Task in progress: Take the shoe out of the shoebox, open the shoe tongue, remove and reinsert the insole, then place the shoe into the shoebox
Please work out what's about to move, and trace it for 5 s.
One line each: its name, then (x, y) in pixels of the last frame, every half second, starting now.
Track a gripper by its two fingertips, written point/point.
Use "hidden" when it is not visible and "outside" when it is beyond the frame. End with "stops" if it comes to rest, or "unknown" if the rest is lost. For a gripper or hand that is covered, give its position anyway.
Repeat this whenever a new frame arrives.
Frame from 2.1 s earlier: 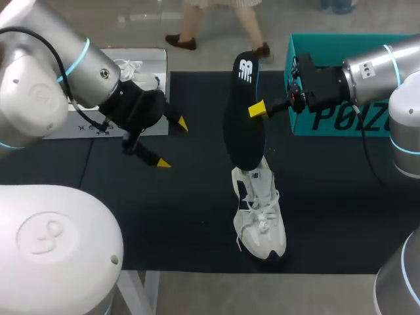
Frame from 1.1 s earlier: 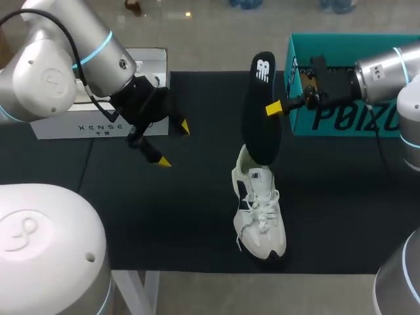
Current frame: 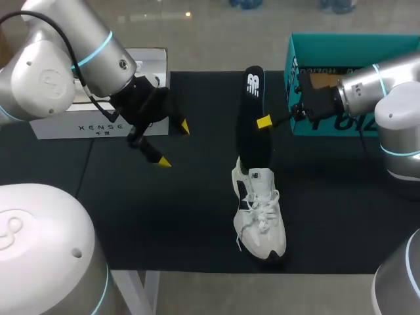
black insole: (254, 121) (254, 134) (254, 145) (254, 156) (254, 157) (254, 162) (253, 175) (253, 176) (254, 182) (255, 193) (256, 192)
right gripper: (258, 124)/(259, 127) (257, 138)/(259, 140) (255, 149)/(257, 152) (253, 160)/(255, 163) (254, 152)/(258, 157) (255, 157)/(257, 160) (253, 168)/(255, 170) (256, 159)/(259, 164) (256, 163)/(259, 167) (255, 171)/(257, 173) (252, 164)/(257, 167)

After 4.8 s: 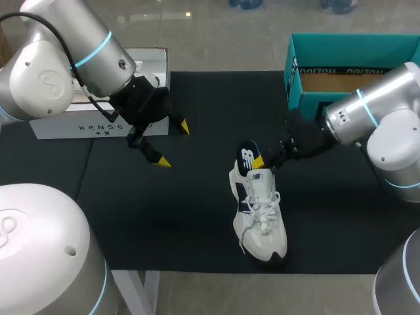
black insole: (256, 192) (256, 192) (257, 201) (257, 206) stops
right gripper: (253, 167)/(257, 170) (251, 159)/(257, 163) (253, 167)/(256, 170) (252, 171)/(255, 173) (247, 159)/(264, 163) (252, 145)/(277, 155) (251, 150)/(271, 155) (251, 158)/(263, 159) (251, 168)/(253, 169) (245, 178)/(248, 179) (259, 170)/(262, 170)

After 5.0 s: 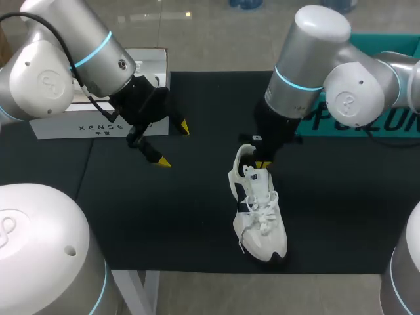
right gripper: (259, 170)/(262, 170) (258, 176)/(261, 176) (254, 180)/(257, 180) (250, 185)/(253, 185) (250, 182)/(253, 182) (251, 178)/(254, 178) (247, 179)/(259, 180) (237, 181)/(267, 183) (233, 175)/(270, 175) (234, 164)/(270, 163) (239, 163)/(266, 162)

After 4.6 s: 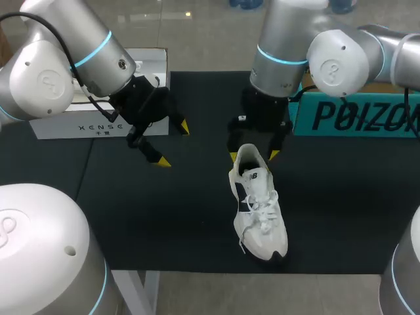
right gripper: (234, 162)/(270, 160) (241, 163)/(265, 162) (247, 165)/(261, 164) (253, 166)/(256, 166) (257, 163)/(270, 159) (247, 166)/(276, 157) (249, 168)/(266, 149) (258, 170)/(259, 144) (262, 166)/(258, 138) (255, 163)/(251, 137) (252, 161)/(249, 141)

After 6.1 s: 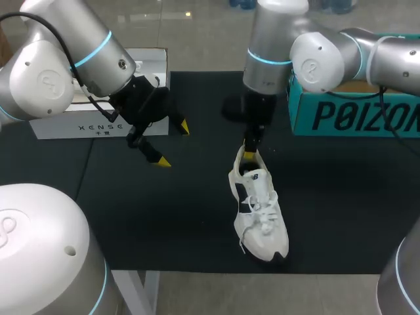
white sneaker: (259, 205) (263, 195) (271, 180) (286, 149) (286, 135) (298, 129) (345, 115) (398, 93) (412, 67) (406, 51) (396, 47)
black insole: (259, 209) (263, 200) (270, 185) (285, 156) (285, 142) (297, 136) (342, 122) (395, 99) (409, 74) (404, 58) hidden
right gripper: (249, 159)/(249, 154) (251, 149)/(251, 143) (257, 133)/(257, 127) (272, 98)/(272, 92) (275, 79)/(275, 74) (286, 75)/(287, 70) (335, 64)/(335, 59) (391, 43)/(393, 39) (406, 21)/(409, 17) (399, 8)/(402, 4) (397, 6)/(400, 2)

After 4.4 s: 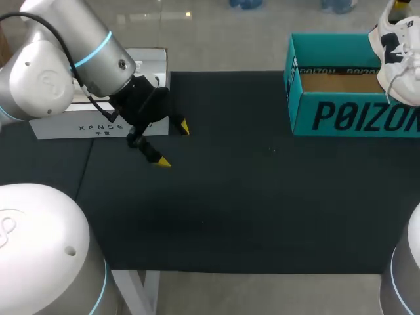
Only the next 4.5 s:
white sneaker: (406, 53) (401, 48) (384, 45) (367, 42) (363, 45) (362, 46) (362, 48) (363, 50) (364, 51) (369, 48)
right gripper: (400, 9)/(402, 5) (398, 6)/(401, 2) (395, 5)/(399, 2) (391, 3)/(397, 1) (394, 4)/(399, 1) (396, 4)/(401, 1) (400, 9)/(405, 7) (404, 15)/(410, 14) (409, 21)/(415, 19) (417, 23)/(418, 22)

